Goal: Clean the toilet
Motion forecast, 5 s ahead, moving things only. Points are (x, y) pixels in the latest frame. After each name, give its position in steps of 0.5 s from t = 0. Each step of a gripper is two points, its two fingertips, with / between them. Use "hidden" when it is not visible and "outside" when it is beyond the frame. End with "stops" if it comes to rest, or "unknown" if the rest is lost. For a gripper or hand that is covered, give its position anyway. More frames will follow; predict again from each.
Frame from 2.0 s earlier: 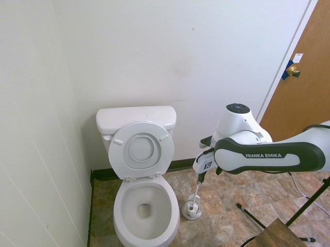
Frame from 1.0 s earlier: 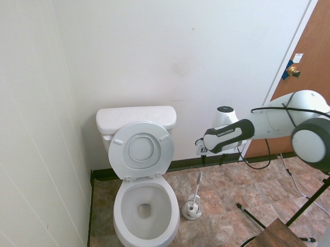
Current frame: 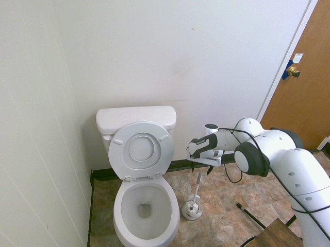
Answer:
white toilet brush: (195, 195) (195, 195) (195, 195) (195, 195) (196, 195) (196, 195) (199, 198) (202, 199) (210, 195) (212, 185) (197, 180)
robot gripper: (193, 173)/(207, 175) (191, 178)/(204, 181) (191, 179)/(203, 182) (196, 180)/(203, 182) (198, 182)/(202, 183) (198, 182)/(202, 183) (201, 189)/(205, 190) (205, 192)/(210, 192) (214, 189)/(219, 188) (218, 177)/(223, 176) (206, 169)/(212, 168)

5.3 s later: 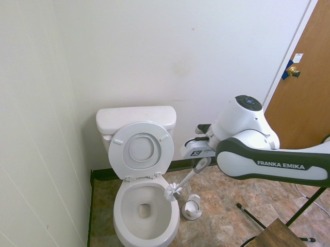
white toilet brush: (187, 180) (168, 184) (151, 187) (148, 187) (142, 186) (136, 187) (132, 192) (131, 201) (144, 206) (159, 199) (151, 191)
robot gripper: (196, 167)/(203, 165) (175, 171)/(181, 170) (156, 175)/(161, 174) (149, 177)/(155, 176) (142, 177)/(147, 176) (133, 178)/(139, 177) (127, 183)/(132, 181) (125, 192)/(130, 190) (140, 196)/(145, 195) (157, 189)/(162, 188) (149, 181)/(154, 180)

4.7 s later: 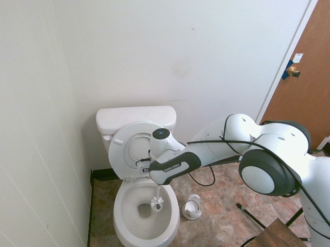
white toilet brush: (158, 192) (146, 189) (135, 186) (134, 178) (156, 160) (196, 164) (215, 183) (208, 188) (201, 193) (198, 196) (197, 196)
robot gripper: (156, 182)/(161, 181) (143, 180)/(148, 179) (131, 177)/(137, 176) (132, 169)/(137, 167) (156, 150)/(161, 149) (199, 152)/(204, 151) (219, 172)/(224, 171) (211, 177)/(215, 177) (202, 181)/(207, 181) (199, 183)/(203, 183) (198, 183)/(202, 184)

